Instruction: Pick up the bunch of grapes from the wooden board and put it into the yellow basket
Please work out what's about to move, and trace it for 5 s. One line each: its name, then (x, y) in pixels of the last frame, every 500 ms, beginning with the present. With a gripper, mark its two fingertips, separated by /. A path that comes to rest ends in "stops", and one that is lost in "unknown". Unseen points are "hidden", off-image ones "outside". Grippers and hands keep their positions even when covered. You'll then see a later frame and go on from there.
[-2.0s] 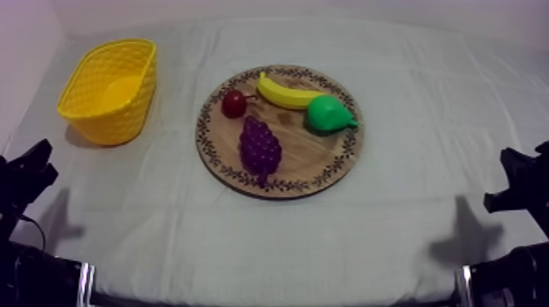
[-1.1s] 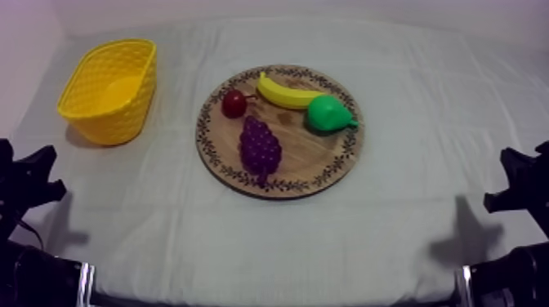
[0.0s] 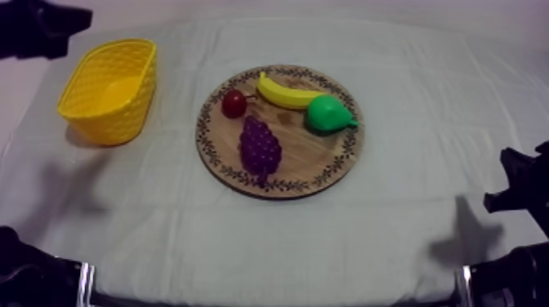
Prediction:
robot's left gripper: (83, 32)/(83, 32) outside (238, 36)/(238, 36) (274, 95)/(274, 95) (262, 109)/(262, 109) (265, 97)/(265, 97) (257, 104)/(263, 104) (225, 108)/(279, 107) (221, 124)/(274, 125) (234, 141)/(282, 146) (236, 141)/(282, 148)

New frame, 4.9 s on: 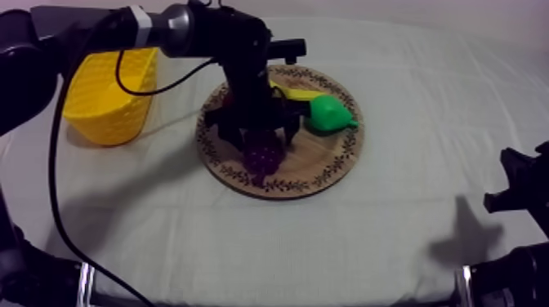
purple bunch of grapes: (263, 150) (265, 151) (268, 151) (265, 149) (236, 142) (154, 149) (94, 132) (88, 80) (97, 76) (100, 91) (100, 102)
robot's left gripper: (235, 141)/(282, 147) (238, 141)/(283, 148) (242, 143)/(281, 149) (239, 140)/(279, 147) (213, 126)/(258, 129) (131, 137)/(175, 136) (75, 130)/(113, 122) (70, 84)/(105, 74) (84, 79)/(116, 70) (79, 78)/(121, 66) (73, 81)/(117, 69)

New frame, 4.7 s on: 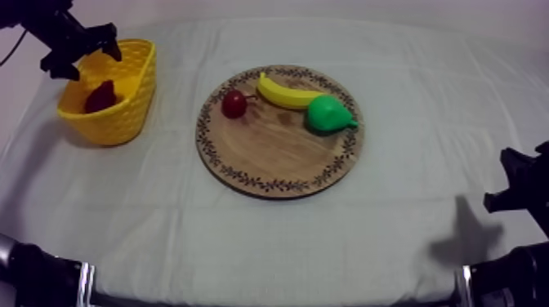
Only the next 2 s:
robot's left gripper: (76, 78)/(121, 66) (72, 84)/(106, 76) (64, 112)/(77, 109) (59, 151)/(60, 151) (59, 171)/(59, 171)

